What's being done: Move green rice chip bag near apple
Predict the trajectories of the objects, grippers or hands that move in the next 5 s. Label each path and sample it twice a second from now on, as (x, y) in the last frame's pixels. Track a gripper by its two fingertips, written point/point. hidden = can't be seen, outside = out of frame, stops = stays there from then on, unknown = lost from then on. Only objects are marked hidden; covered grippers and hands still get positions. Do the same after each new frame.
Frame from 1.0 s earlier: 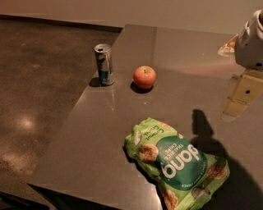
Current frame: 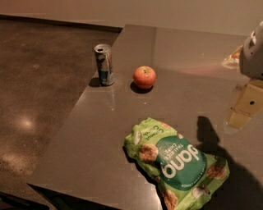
green rice chip bag: (177, 163) (177, 163) (177, 163) (177, 163) (176, 163) (176, 161) (175, 156) (174, 136) (171, 113) (175, 107) (178, 102)
robot gripper: (223, 64)/(229, 131) (211, 87)/(215, 159) (200, 109)/(202, 187) (190, 125)/(186, 205) (181, 126)/(168, 203) (175, 129)/(162, 189) (172, 128)/(162, 164) (170, 116)/(163, 135) (167, 98)/(161, 112) (170, 93)/(164, 107) (173, 89)/(168, 102)

